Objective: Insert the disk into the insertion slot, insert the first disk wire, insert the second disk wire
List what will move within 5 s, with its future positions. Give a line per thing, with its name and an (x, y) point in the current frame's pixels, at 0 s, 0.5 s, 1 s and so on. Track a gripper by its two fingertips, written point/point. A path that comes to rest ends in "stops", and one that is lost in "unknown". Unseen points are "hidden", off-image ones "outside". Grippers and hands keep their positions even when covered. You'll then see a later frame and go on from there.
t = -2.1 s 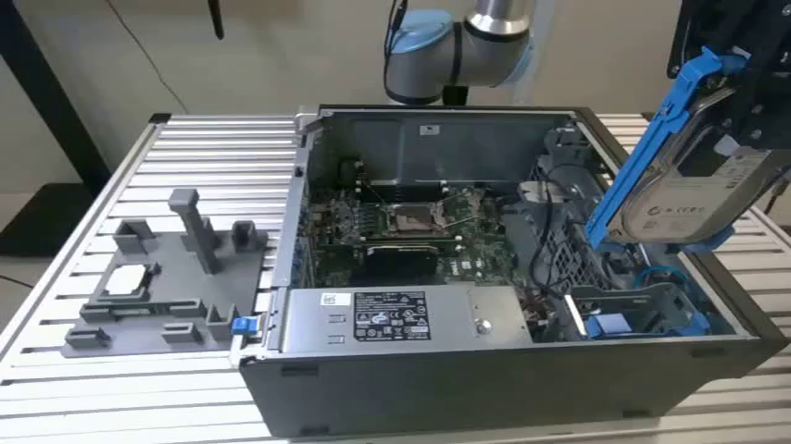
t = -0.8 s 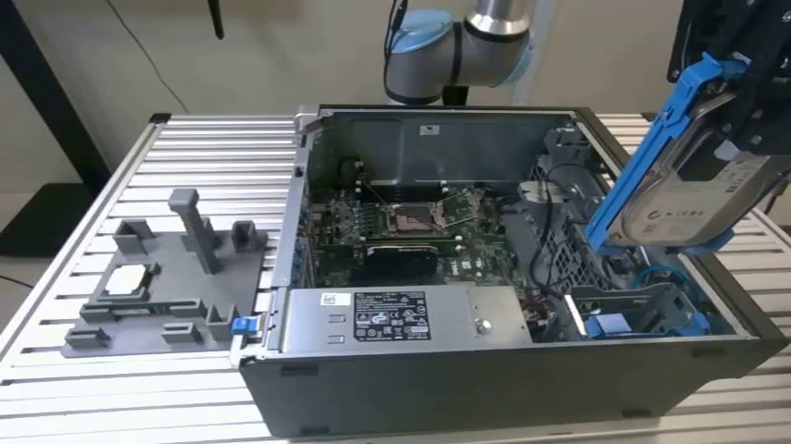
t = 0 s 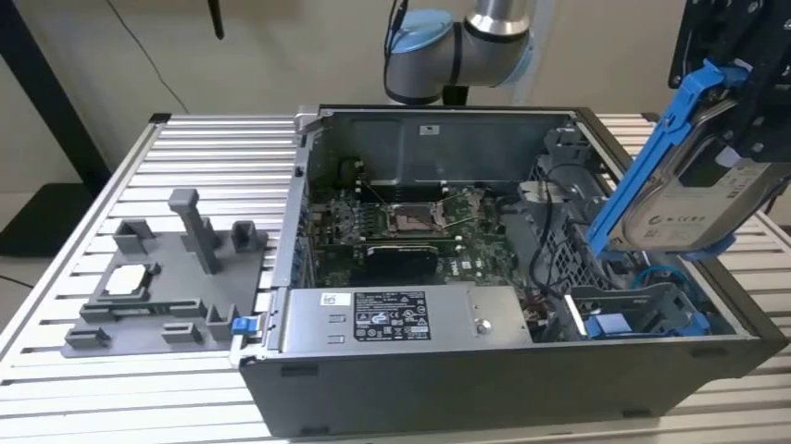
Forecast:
hard disk in blue caddy: (704, 173) (704, 174) (704, 176) (704, 176) (704, 176) (703, 179) (701, 184) (699, 190) (697, 195) (698, 203) (695, 213)
gripper: (685, 171)/(685, 171) (684, 173)/(684, 173) (684, 174)/(684, 174) (684, 175)/(684, 175) (683, 175)/(683, 175) (683, 176)/(683, 176) (680, 181)/(680, 181) (677, 185)/(677, 185) (677, 191)/(677, 191) (680, 199)/(680, 199) (676, 209)/(676, 209)

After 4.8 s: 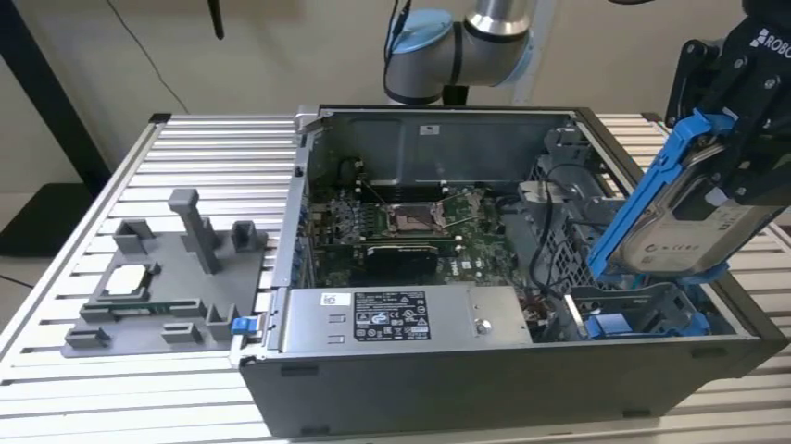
hard disk in blue caddy: (698, 208) (691, 219) (684, 228) (680, 235) (675, 242) (671, 249) (667, 255) (662, 261) (658, 266) (655, 270) (652, 274)
gripper: (679, 205)/(679, 205) (673, 214)/(673, 214) (667, 223)/(667, 223) (662, 232)/(662, 232) (658, 240)/(658, 240) (655, 245)/(655, 245) (654, 246)/(654, 246) (648, 249)/(648, 249) (642, 255)/(642, 255) stops

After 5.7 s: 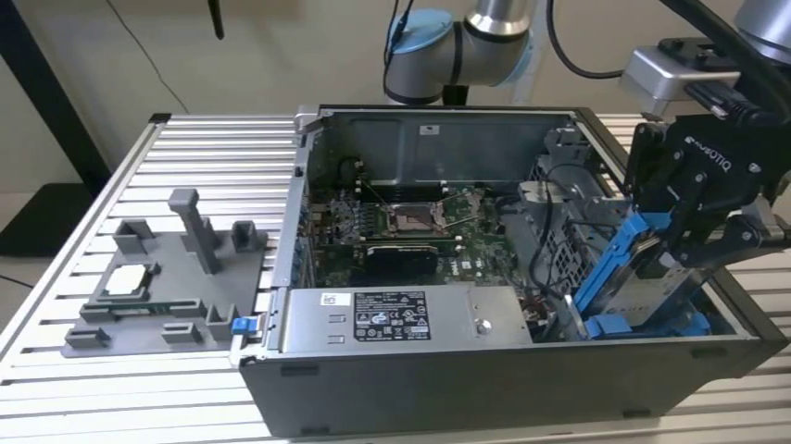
hard disk in blue caddy: (648, 280) (646, 279) (645, 279) (643, 278) (642, 278) (629, 297) (620, 315) (618, 322) stops
gripper: (640, 258)/(640, 258) (628, 226)/(668, 279) (622, 212)/(679, 287) (617, 201)/(667, 277) (614, 191)/(658, 268) (619, 188)/(666, 268) (624, 186)/(673, 268) (625, 186)/(674, 267) (627, 185)/(675, 266) (623, 185)/(669, 265) (616, 179)/(659, 255)

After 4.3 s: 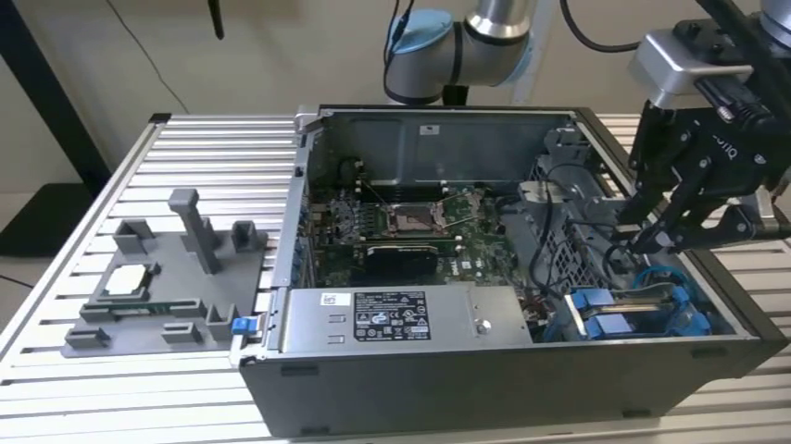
gripper: (626, 186)/(673, 267) (619, 182)/(663, 259) (615, 178)/(658, 252) (616, 182)/(660, 255) (615, 187)/(659, 260) (629, 232)/(629, 232) (628, 232)/(628, 232) (628, 232)/(628, 232) (628, 232)/(628, 232) (628, 232)/(628, 232) (631, 238)/(631, 238)

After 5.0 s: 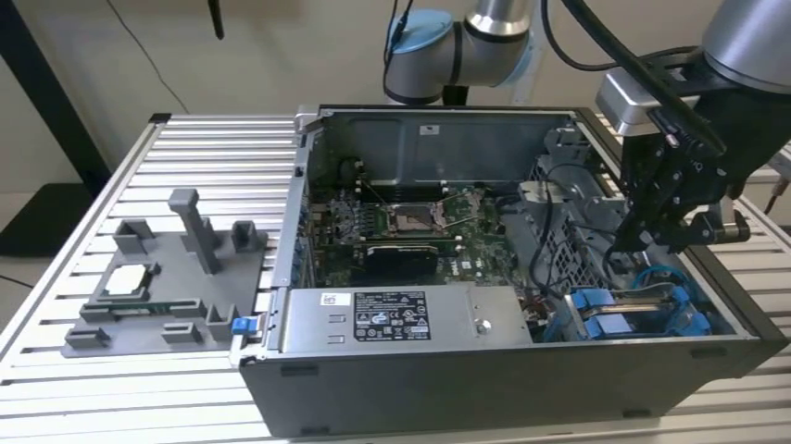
black disk wire: (611, 234) (613, 238) (616, 241) (619, 241) (622, 242) (624, 242) stops
gripper: (631, 238)/(631, 238) (636, 246)/(636, 246) (642, 252)/(642, 252) (648, 254)/(648, 254) (656, 255)/(656, 255) (662, 258)/(662, 258) stops

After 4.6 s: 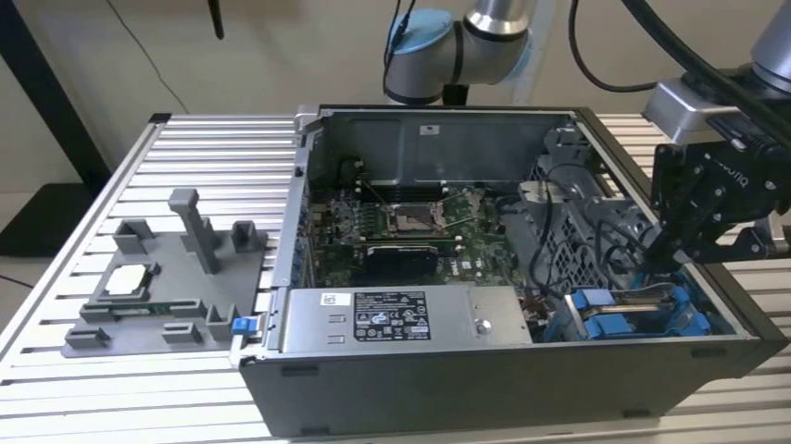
gripper: (662, 260)/(662, 260) (660, 262)/(660, 262) (663, 267)/(663, 267) (664, 272)/(664, 272) (662, 275)/(662, 275) (661, 277)/(661, 277) stops

